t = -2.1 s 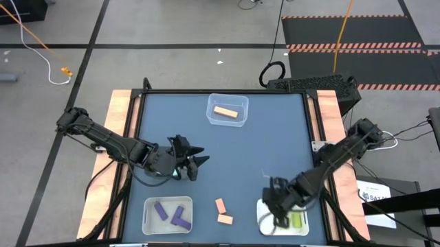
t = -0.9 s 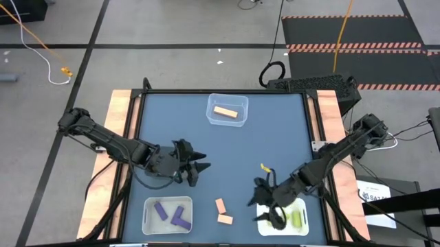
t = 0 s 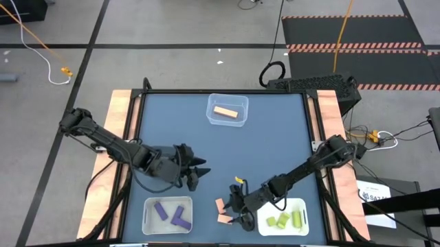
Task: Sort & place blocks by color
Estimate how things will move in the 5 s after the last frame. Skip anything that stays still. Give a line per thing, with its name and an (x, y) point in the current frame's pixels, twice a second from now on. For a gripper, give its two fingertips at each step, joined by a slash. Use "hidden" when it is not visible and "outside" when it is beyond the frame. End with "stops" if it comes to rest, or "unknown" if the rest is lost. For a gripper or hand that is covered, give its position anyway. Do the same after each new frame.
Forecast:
peach block: (225, 219) (225, 219) (225, 219) (225, 219) (224, 220) (223, 188) (224, 143) (227, 130) (231, 124) stops
robot's left gripper: (207, 162)/(211, 170) (207, 163)/(211, 171) (207, 163)/(211, 171) (207, 163)/(211, 171) (207, 163)/(211, 171) (207, 163)/(211, 171) (206, 148)/(212, 156) (208, 138)/(214, 145) (216, 130)/(222, 137) (226, 125)/(230, 132) (226, 122)/(231, 129)
robot's right gripper: (227, 222)/(223, 211) (225, 223)/(222, 211) (226, 226)/(224, 214) (226, 224)/(225, 214) (226, 223)/(225, 218) (224, 191)/(223, 186) (226, 142)/(227, 137) (227, 120)/(230, 115) (233, 120)/(236, 116) (232, 127)/(234, 123) (231, 130)/(233, 125)

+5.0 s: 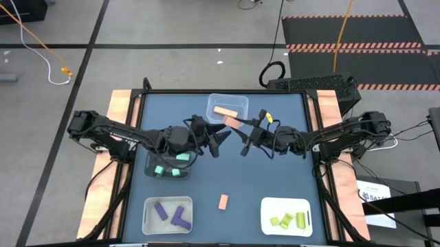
peach block: (232, 122) (231, 126) (232, 117) (233, 109) (233, 109) (231, 114) (230, 119) stops
robot's left gripper: (226, 122)/(231, 129) (226, 128)/(231, 134) (225, 138)/(230, 145) (225, 138)/(230, 145) (224, 139)/(229, 146) (220, 145)/(224, 153) (217, 162)/(220, 172) (215, 172)/(217, 182) (212, 181)/(214, 191) stops
robot's right gripper: (231, 130)/(233, 125) (231, 130)/(233, 125) (240, 115)/(243, 111) (234, 107)/(237, 104) (230, 113)/(233, 109) (228, 129)/(231, 121) (234, 184)/(230, 174) (224, 198)/(219, 189) (222, 208)/(216, 200) (225, 209)/(220, 201) (223, 205)/(221, 203)

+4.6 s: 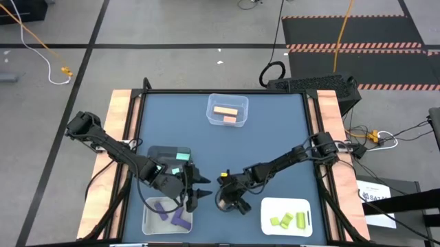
peach block: (223, 202) (224, 193) (224, 171) (228, 141) (235, 128) (236, 109) (235, 106) (235, 112) (236, 117) stops
robot's left gripper: (211, 183)/(212, 193) (211, 183)/(212, 193) (211, 179)/(214, 189) (214, 168)/(217, 177) (216, 157)/(220, 166) (216, 152)/(221, 160) (217, 149)/(221, 157) (217, 149)/(221, 157) (217, 144)/(222, 152) (195, 129)/(200, 137) (162, 116)/(169, 122)
robot's right gripper: (225, 209)/(220, 201) (223, 204)/(222, 204) (221, 172)/(221, 171) (222, 136)/(222, 135) (231, 132)/(231, 131) (232, 109)/(233, 108) (230, 105)/(231, 104) (228, 107)/(233, 100) (229, 105)/(234, 96) (240, 122)/(244, 112) (252, 122)/(256, 112)

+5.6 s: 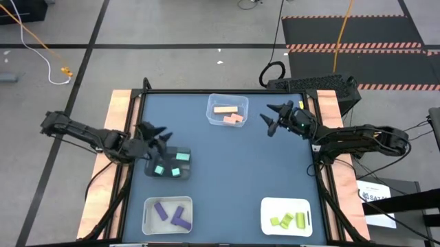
robot's left gripper: (166, 127)/(172, 132) (181, 144)/(182, 154) (181, 146)/(182, 156) (181, 147)/(181, 157) (181, 147)/(181, 157) (178, 134)/(179, 143) (166, 114)/(170, 121) (152, 99)/(156, 105) (142, 93)/(148, 96) stops
robot's right gripper: (260, 113)/(266, 105) (260, 114)/(266, 106) (260, 114)/(266, 106) (260, 114)/(266, 106) (263, 109)/(269, 101) (271, 104)/(277, 96) (278, 110)/(284, 102) (279, 112)/(284, 104) (293, 105)/(299, 97) (304, 98)/(311, 92) (305, 97)/(313, 91)

